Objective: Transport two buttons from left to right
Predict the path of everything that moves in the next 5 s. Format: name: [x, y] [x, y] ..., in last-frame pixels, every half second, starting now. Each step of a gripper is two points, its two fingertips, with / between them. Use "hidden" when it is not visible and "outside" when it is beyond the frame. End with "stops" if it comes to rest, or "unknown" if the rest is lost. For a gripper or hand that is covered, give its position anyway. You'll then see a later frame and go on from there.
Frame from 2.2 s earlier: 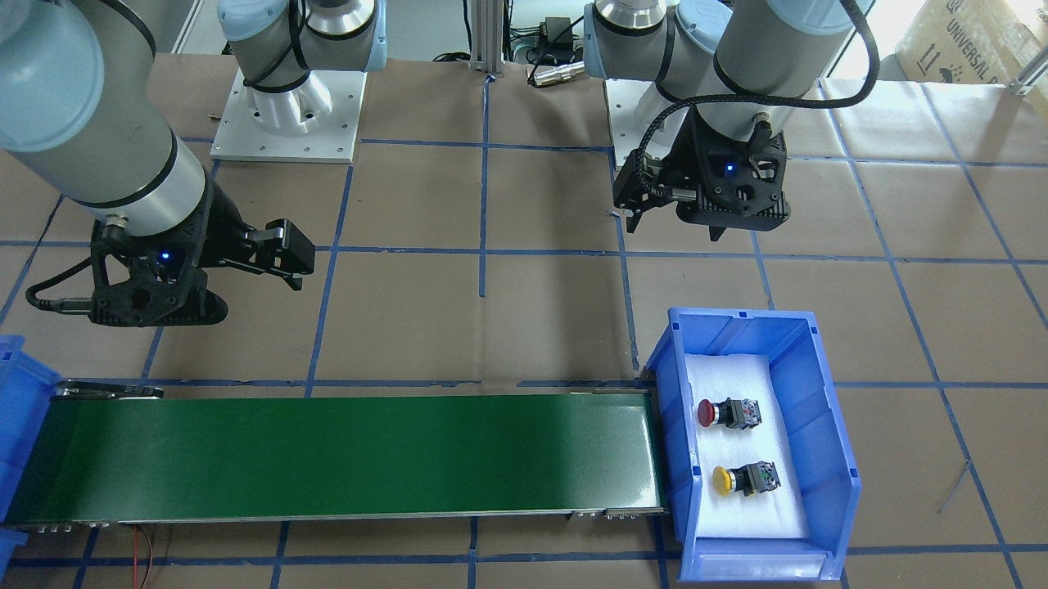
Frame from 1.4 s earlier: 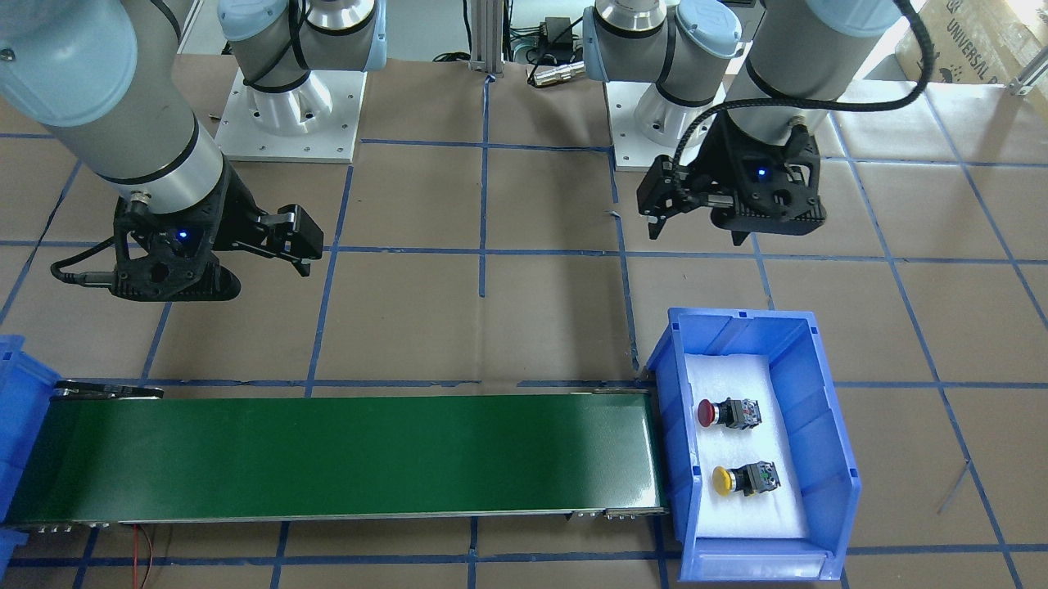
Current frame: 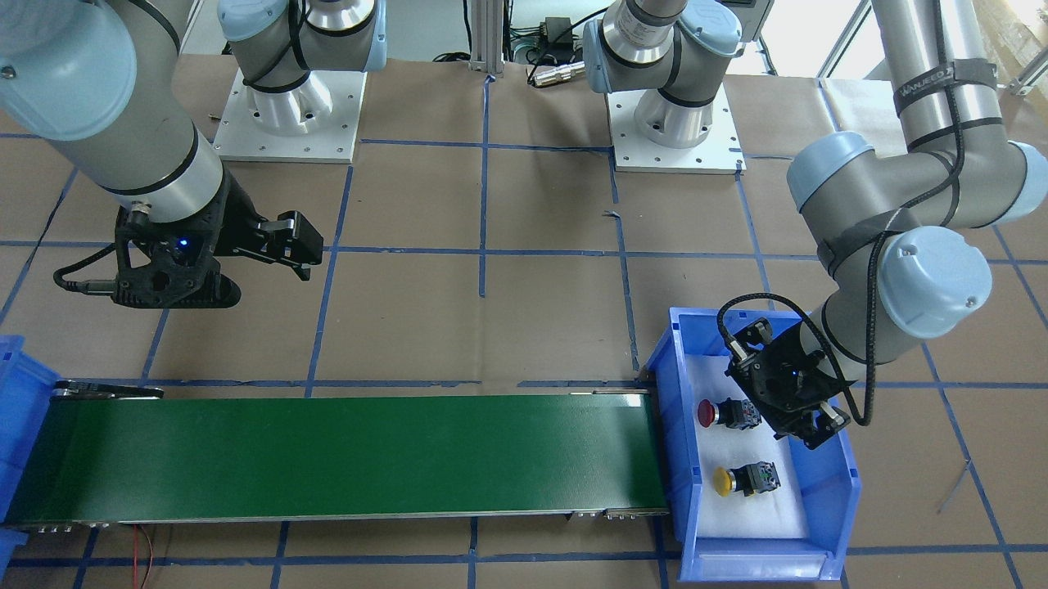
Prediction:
red push button: [729, 414] [729, 414] [729, 414] [732, 419] [736, 425] hidden hidden hidden [537, 443] [528, 443] [519, 443]
robot's left gripper: [778, 430]/[732, 373] [761, 451]/[733, 392] [746, 437]/[722, 386] [759, 442]/[737, 416] [767, 426]/[731, 409] [630, 428]/[592, 424] [573, 439]/[538, 441] [596, 425]/[540, 430] [730, 420]/[654, 404] [814, 457]/[752, 405] [791, 495]/[755, 431]

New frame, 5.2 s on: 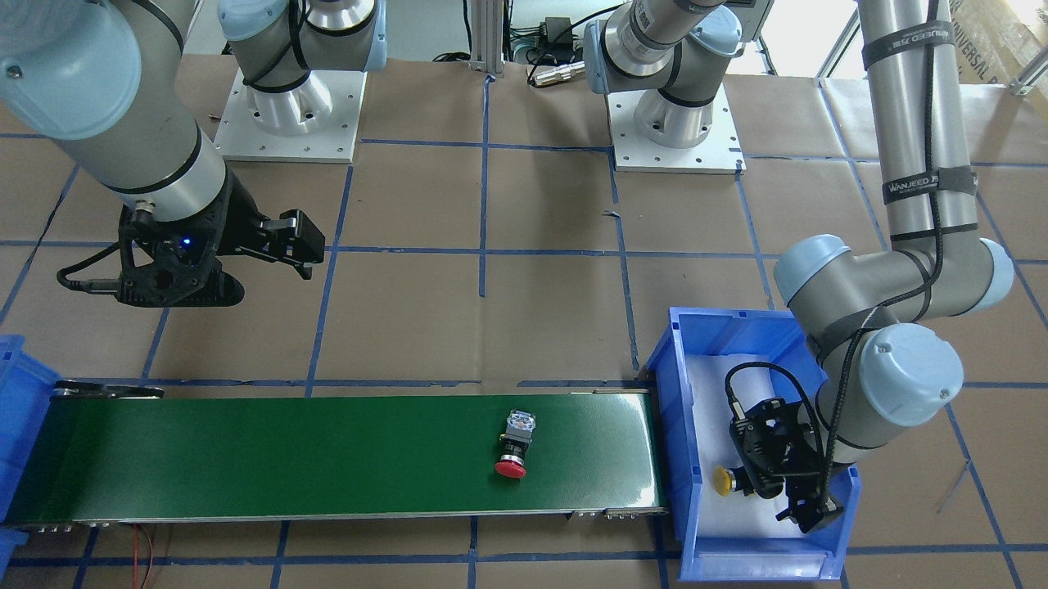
red push button: [516, 443] [506, 444] [496, 445] [486, 445] [477, 445] [468, 445] [458, 445] [448, 446] [438, 447] [428, 447] [419, 447]
yellow push button: [747, 479] [752, 475] [757, 471] [720, 453] [646, 422] [619, 438] [600, 453] [590, 452] [580, 452] [571, 452] [562, 452]
robot's left gripper: [782, 510]/[751, 446] [772, 516]/[744, 456] [764, 499]/[750, 471] [766, 441]/[739, 417] [670, 408]/[637, 398] [621, 438]/[591, 439] [650, 421]/[585, 426] [688, 268]/[613, 271] [715, 242]/[639, 243] stops

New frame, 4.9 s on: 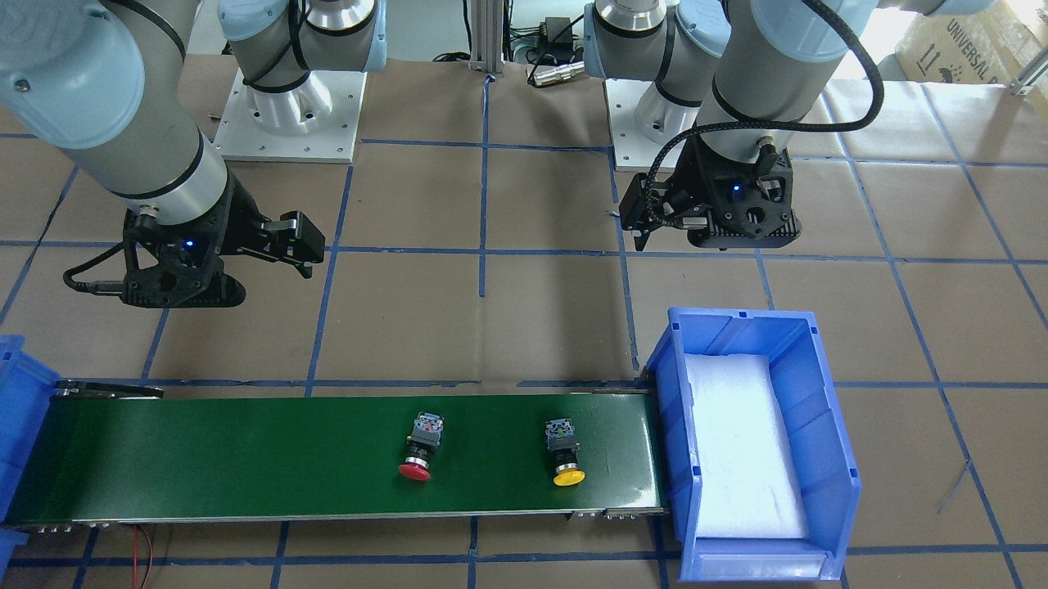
red push button: [421, 447] [411, 447] [400, 447] [390, 447] [379, 447] [368, 447] [357, 447] [346, 449] [328, 452] [296, 460] [263, 467]
yellow push button: [563, 452] [554, 452] [544, 453] [534, 453] [523, 453] [512, 453] [503, 453] [492, 453] [481, 453] [470, 454] [460, 455]
robot's right gripper: [311, 272]/[230, 274] [311, 272]/[230, 274] [290, 265]/[204, 267] [302, 278]/[216, 280] [312, 344]/[231, 346] [328, 396]/[251, 397] [339, 413]/[265, 410] [369, 415]/[298, 413] [380, 440]/[313, 436] [367, 437]/[322, 436] [329, 441]/[296, 443]

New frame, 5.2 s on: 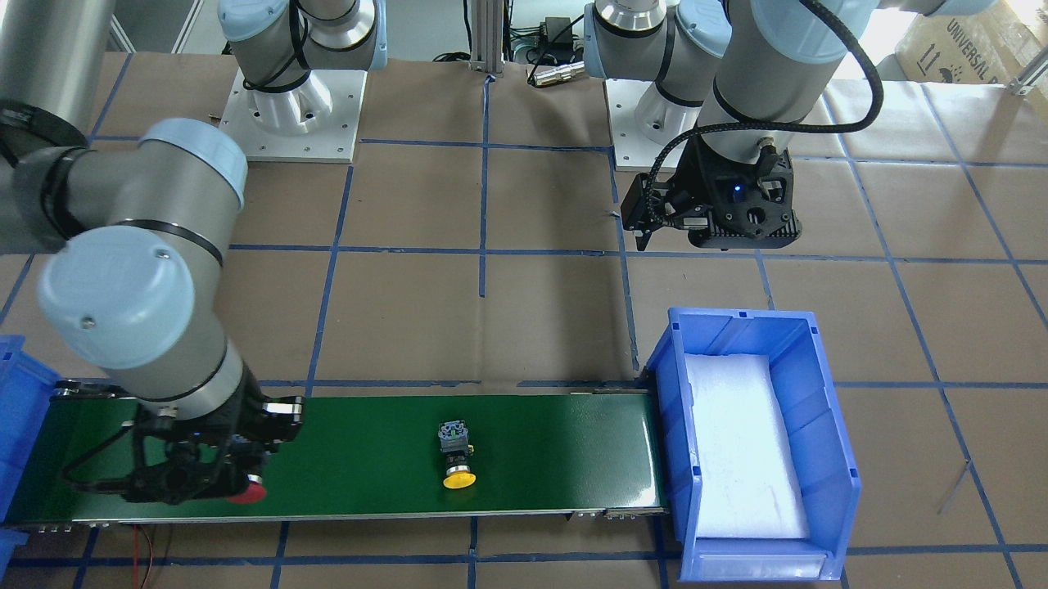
yellow push button: [455, 455] [445, 455] [435, 455] [425, 455] [414, 456] [404, 456] [393, 456] [382, 456] [372, 456] [361, 456] [350, 456]
robot's right gripper: [277, 444]/[240, 447] [58, 446]/[15, 452] outside outside outside outside outside [16, 448]/outside [173, 446]/[82, 468] [286, 431]/[207, 448] [355, 420]/[283, 433]

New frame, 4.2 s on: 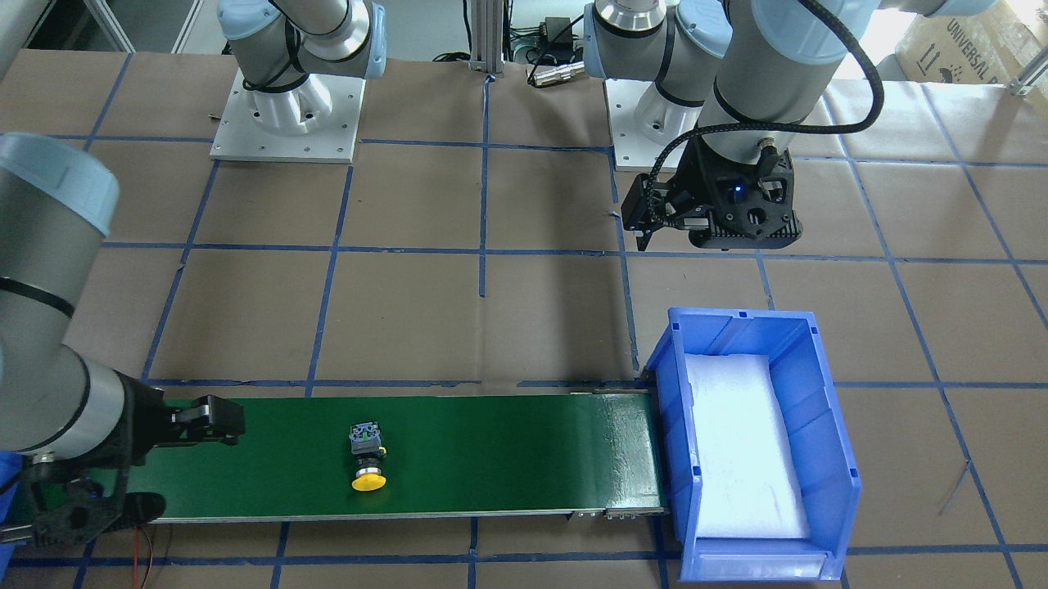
yellow push button: [367, 456] [356, 456] [342, 457] [301, 465] [261, 473] [234, 478] hidden hidden hidden hidden hidden
robot's right gripper: [234, 440]/[149, 459] [324, 420]/[248, 435] [366, 422]/[296, 435] [366, 442]/[309, 452] [336, 440]/[304, 445] [177, 464]/[138, 467] outside outside outside outside outside

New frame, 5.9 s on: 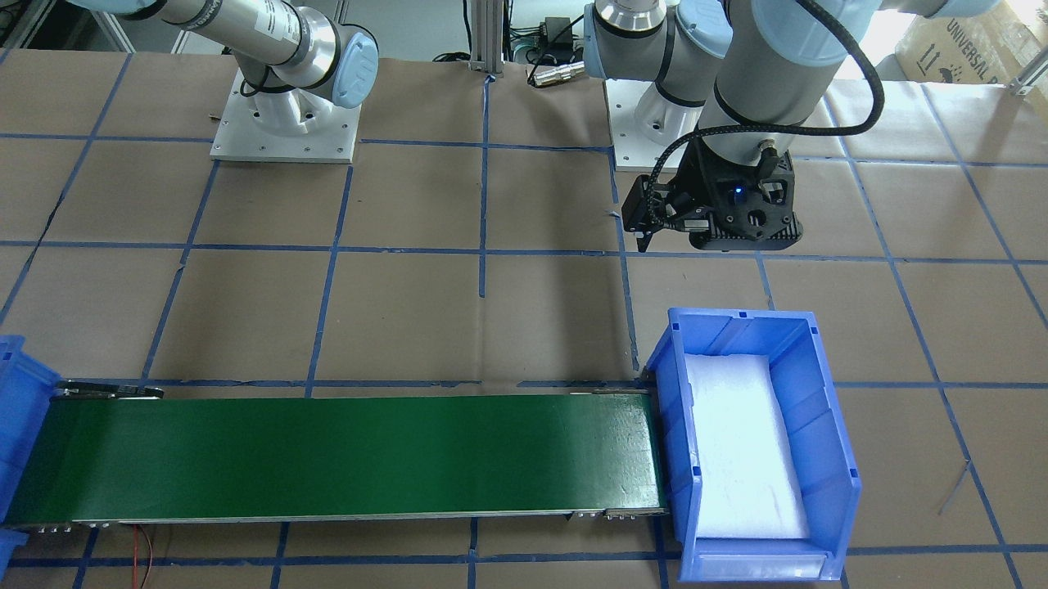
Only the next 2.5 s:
robot's right gripper: outside [50, 384]/outside [275, 290]/[177, 307] [330, 249]/[246, 258] [302, 252]/[219, 257] [297, 243]/[215, 247]

